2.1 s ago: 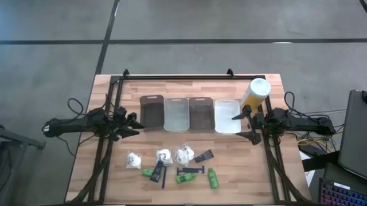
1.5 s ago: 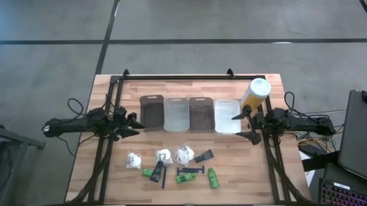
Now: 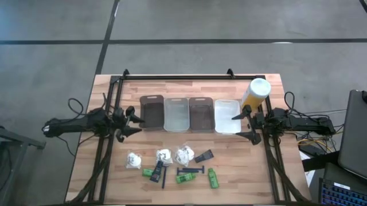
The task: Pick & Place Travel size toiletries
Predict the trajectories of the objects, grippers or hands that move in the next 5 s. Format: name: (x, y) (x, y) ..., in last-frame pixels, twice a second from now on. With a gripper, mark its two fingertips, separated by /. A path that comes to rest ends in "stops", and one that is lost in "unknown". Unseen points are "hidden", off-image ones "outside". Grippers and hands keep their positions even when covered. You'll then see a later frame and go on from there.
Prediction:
robot's right gripper: (235, 134)/(231, 120) (235, 134)/(231, 120) (234, 132)/(231, 118) (240, 126)/(233, 116) (251, 120)/(239, 113) (238, 138)/(227, 134) (220, 158)/(209, 150) (201, 179)/(204, 173) (211, 178)/(222, 170) (213, 179)/(223, 170) (206, 184)/(218, 178)

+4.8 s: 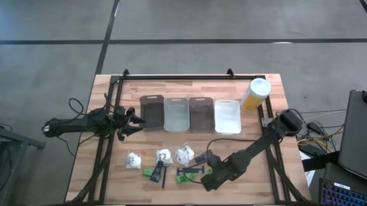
green bottle: (213, 178) hidden (213, 178) hidden (212, 177) hidden hidden hidden (229, 135) (226, 112) (226, 117)
robot's right gripper: (208, 182)/(219, 175) (204, 184)/(217, 179) (208, 182)/(221, 177) (210, 181)/(222, 175) (211, 177)/(221, 170) (213, 177)/(218, 171) (219, 180)/(222, 177) (220, 164)/(224, 163) (231, 130)/(235, 130) (223, 110)/(227, 110) (224, 120)/(230, 120)

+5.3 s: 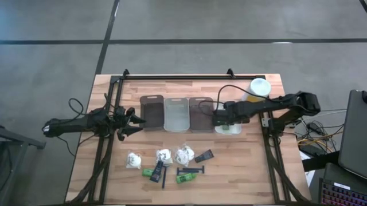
robot's right gripper: (222, 121)/(231, 120) (215, 135)/(226, 133) (210, 163)/(218, 155) (202, 162)/(207, 153) (202, 163)/(203, 152) (200, 164)/(199, 153) (200, 164)/(199, 158) (204, 156)/(205, 151) (204, 114)/(208, 113) (198, 110)/(203, 110) (191, 116)/(200, 113)

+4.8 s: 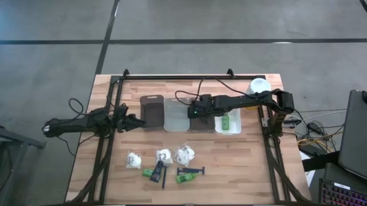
blue razor: (194, 170) (194, 170) (194, 170) (194, 170) (194, 170) (194, 170) (194, 169) hidden (187, 137) (184, 137) (182, 139)
robot's left gripper: (147, 124)/(145, 126) (147, 124)/(145, 126) (147, 124)/(145, 125) (147, 124)/(145, 125) (147, 124)/(145, 125) (147, 124)/(145, 125) (147, 123)/(145, 124) (147, 119)/(145, 120) (146, 119)/(144, 124) (160, 124)/(159, 131) (174, 131)/(171, 139)
robot's right gripper: (197, 112)/(204, 112) (192, 149)/(197, 140) (201, 174)/(203, 166) (200, 175)/(200, 167) (198, 173)/(198, 167) (199, 172)/(199, 170) (204, 171)/(204, 169) (205, 163)/(205, 162) (198, 146)/(199, 145) (190, 142)/(190, 142) (188, 145)/(189, 144)

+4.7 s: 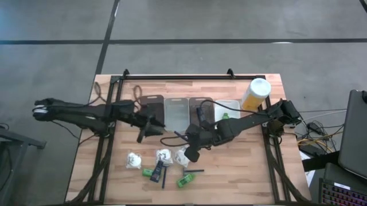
blue razor: (182, 137) (182, 140) (182, 141) (182, 139) (181, 138) (181, 138) (181, 138) (181, 138) (182, 137) (176, 132) (165, 123)
robot's left gripper: (166, 127)/(164, 134) (177, 132)/(174, 140) (182, 134)/(179, 142) (183, 138)/(180, 145) (183, 139)/(181, 143) (184, 139)/(183, 143) (184, 136)/(182, 140) (183, 138)/(182, 141) (183, 138)/(182, 139) (181, 131)/(180, 132) (169, 119)/(170, 119)
robot's right gripper: (188, 143)/(189, 142) (188, 146)/(189, 145) (188, 148)/(188, 146) (191, 143)/(191, 142) (191, 144)/(191, 143) (191, 145)/(191, 144) (191, 145)/(191, 144) (191, 145)/(191, 144) (191, 145)/(192, 142) (190, 141)/(193, 133) (201, 122)/(209, 114)

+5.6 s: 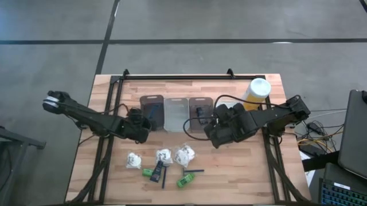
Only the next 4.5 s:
blue razor: (153, 113) (154, 121) stops
blue razor: (193, 171) (193, 171) (193, 171) (193, 171) (193, 171) (193, 171) (193, 171) (189, 162) (184, 152) (180, 143)
robot's left gripper: (151, 118)/(152, 118) (149, 118)/(152, 118) (151, 123)/(157, 124) (164, 132)/(167, 138) (164, 138)/(166, 144) (163, 139)/(165, 146) (163, 139)/(165, 146) (163, 142)/(164, 149) (170, 143)/(170, 151) (173, 136)/(174, 144)
robot's right gripper: (213, 118)/(220, 113) (212, 119)/(222, 112) (213, 122)/(223, 113) (216, 150)/(221, 140) (206, 171)/(205, 161) (200, 175)/(200, 166) (200, 175)/(199, 170) (200, 173)/(200, 172) (194, 158)/(194, 157) (184, 150)/(184, 149)

